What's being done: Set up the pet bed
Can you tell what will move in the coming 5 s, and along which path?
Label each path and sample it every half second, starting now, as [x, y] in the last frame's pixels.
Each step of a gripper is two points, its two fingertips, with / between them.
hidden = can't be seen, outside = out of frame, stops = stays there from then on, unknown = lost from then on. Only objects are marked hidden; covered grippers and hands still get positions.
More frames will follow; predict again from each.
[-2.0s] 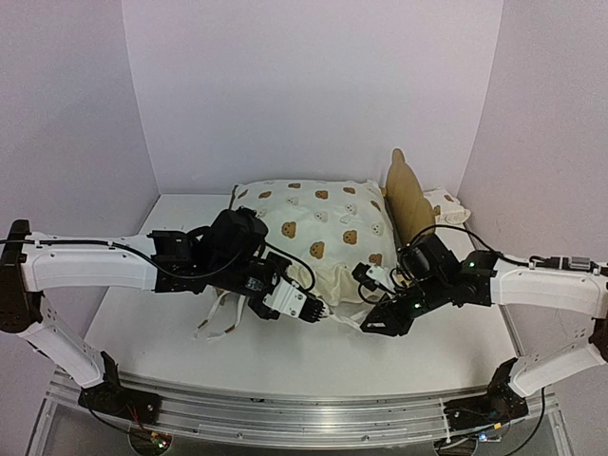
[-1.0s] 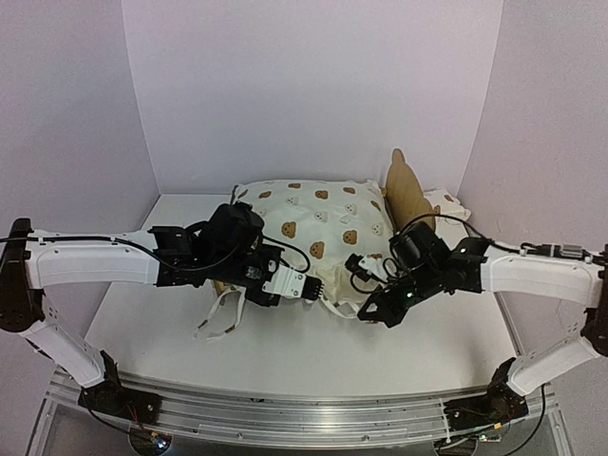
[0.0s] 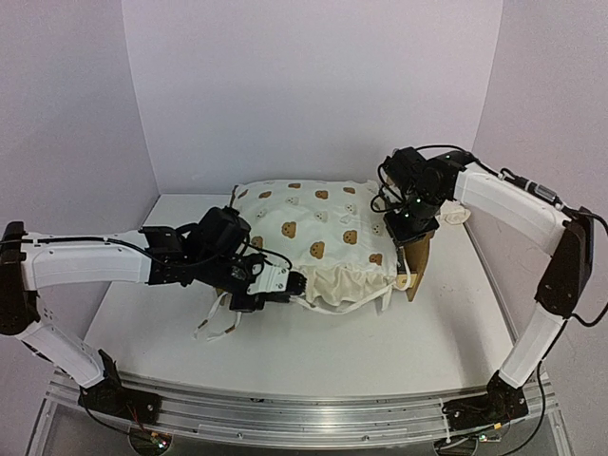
bear-print cushion with ties: [309, 239] [309, 239] [308, 239] [301, 234] [297, 230] [295, 229] [295, 229] [295, 230] [294, 231] stops
robot's left gripper: [287, 297]/[286, 301] [354, 230]/[353, 267] [345, 242]/[349, 264] [342, 245]/[342, 245] [321, 227]/[321, 227] [321, 226]/[321, 226] [320, 226]/[320, 226] [319, 227]/[319, 227] [321, 229]/[321, 229] stops
robot's right gripper: [398, 242]/[398, 242] [392, 236]/[392, 236] [397, 226]/[397, 226] [396, 226]/[396, 226] [384, 247]/[390, 246] [379, 240]/[389, 238] [376, 255]/[390, 254] [383, 267]/[383, 267] [380, 285]/[380, 285] [371, 284]/[383, 283] [375, 251]/[386, 251]

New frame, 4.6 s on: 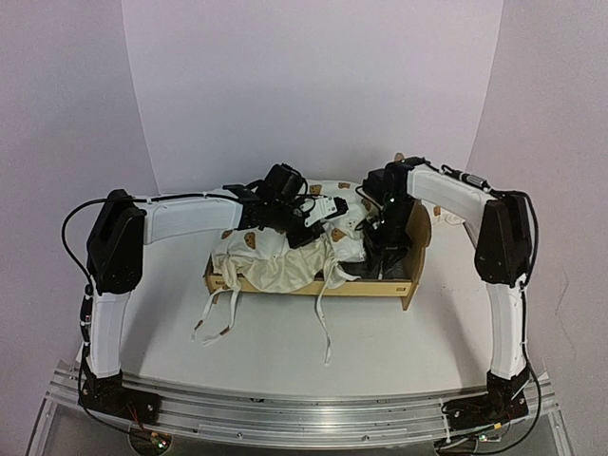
bear-print cushion with ties: [292, 234] [292, 234] [293, 234] [294, 235] [296, 235] [299, 236] [300, 236] [299, 234] [299, 233] [303, 235] [310, 240]
robot's left gripper: [321, 232]/[321, 232] [323, 233]/[323, 233] [323, 233]/[323, 233] [324, 234]/[324, 234] [328, 239]/[328, 239] [331, 247]/[331, 247] [331, 246]/[331, 246] [331, 246]/[331, 246] [333, 243]/[333, 243] [348, 237]/[348, 237] [363, 246]/[368, 260]
robot's right gripper: [370, 270]/[384, 269] [376, 259]/[388, 258] [385, 273]/[386, 273] [380, 286]/[381, 286] [377, 267]/[393, 265] [374, 307]/[384, 297] [357, 319]/[369, 309] [350, 302]/[366, 295] [359, 291]/[359, 291] [392, 292]/[392, 292] [413, 309]/[413, 309]

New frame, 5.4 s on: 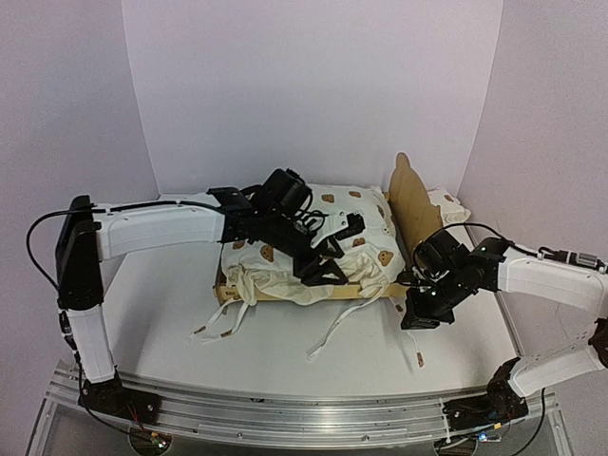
bear-print cushion with ties: [311, 242] [311, 242] [311, 242] [314, 240] [315, 241] [317, 243] [317, 243] [315, 239] [302, 225] stops
wooden pet bed frame: [332, 246] [332, 246] [332, 246] [332, 246] [332, 246] [332, 246] [331, 246] [330, 243] [316, 232] stops
robot's left gripper: [342, 258]/[346, 283] [279, 270]/[286, 303] [242, 266]/[245, 277] [238, 263]/[238, 263] [237, 262]/[238, 265] [263, 272]/[265, 299] [313, 320]/[314, 345] [298, 286]/[298, 310] [276, 272]/[276, 295] [313, 327]/[308, 354] [321, 328]/[315, 356]
robot's right gripper: [402, 327]/[404, 327] [398, 290]/[417, 291] [383, 271]/[395, 272] [405, 264]/[405, 264] [406, 266]/[418, 266] [414, 298]/[439, 297] [400, 345]/[421, 340] [397, 351]/[417, 345] [392, 353]/[410, 346] [381, 328]/[395, 322] [396, 345]/[396, 345]

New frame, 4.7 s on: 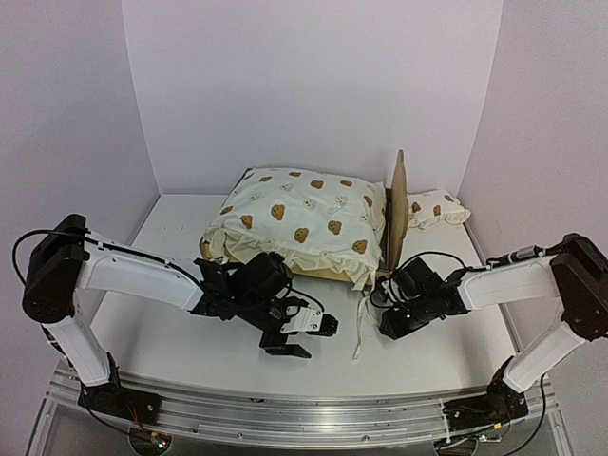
robot's left gripper: [315, 329]/[309, 357] [325, 324]/[319, 353] [355, 296]/[351, 329] [362, 307]/[358, 330] [364, 312]/[364, 313] [354, 311]/[354, 311] [340, 311]/[340, 312] [344, 305]/[344, 305] [343, 302]/[343, 302] [342, 299]/[342, 299] [352, 292]/[352, 292]
robot's right gripper: [381, 330]/[389, 327] [395, 351]/[395, 351] [364, 324]/[364, 324] [358, 314]/[358, 314] [359, 312]/[359, 312] [374, 301]/[382, 302] [368, 292]/[378, 291] [366, 283]/[374, 282] [358, 286]/[368, 286] [361, 286]/[361, 286] [355, 296]/[355, 296]

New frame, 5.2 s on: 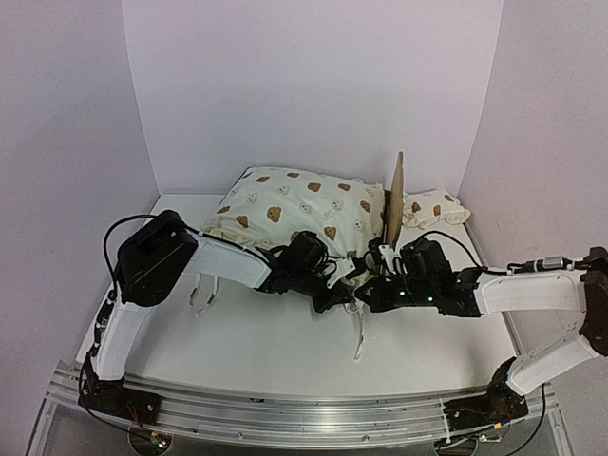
robot's left gripper: [350, 300]/[350, 300] [357, 305]/[357, 305] [357, 304]/[357, 304] [346, 311]/[346, 311] [347, 288]/[347, 288] [355, 293]/[355, 293] [360, 293]/[360, 293] stops
robot's right gripper: [356, 294]/[356, 294] [357, 300]/[363, 299] [381, 300]/[388, 300] [372, 299]/[379, 299] [372, 297]/[378, 297] [371, 291]/[378, 291] [361, 289]/[369, 289] [361, 287]/[370, 287] [362, 290]/[370, 291] [362, 289]/[363, 289] [370, 287]/[370, 287]

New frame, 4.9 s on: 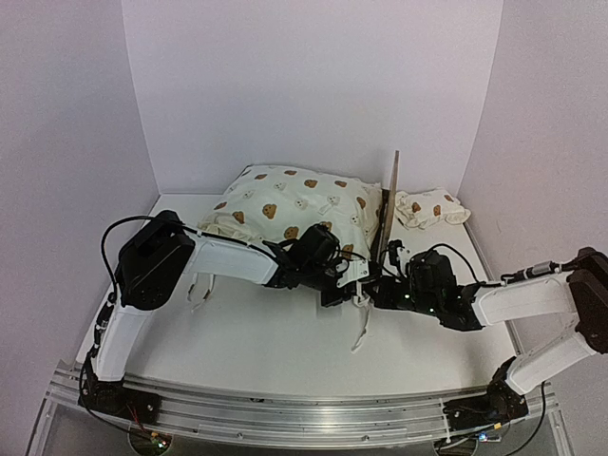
robot's left gripper: [360, 293]/[360, 294] [364, 292]/[364, 293] [349, 295]/[350, 314] [331, 317]/[336, 339] [353, 328]/[360, 354] [357, 336]/[358, 339] [316, 312]/[316, 312] [279, 321]/[279, 321] [274, 321]/[274, 322] [278, 311]/[278, 331] [275, 234]/[288, 264]
robot's right gripper: [367, 286]/[367, 286] [375, 289]/[375, 289] [380, 294]/[380, 294] [380, 298]/[380, 298] [379, 296]/[379, 296] [380, 295]/[380, 295] [386, 263]/[386, 263] [396, 229]/[396, 229] [398, 208]/[398, 208] [386, 248]/[393, 245] [388, 216]/[415, 217]

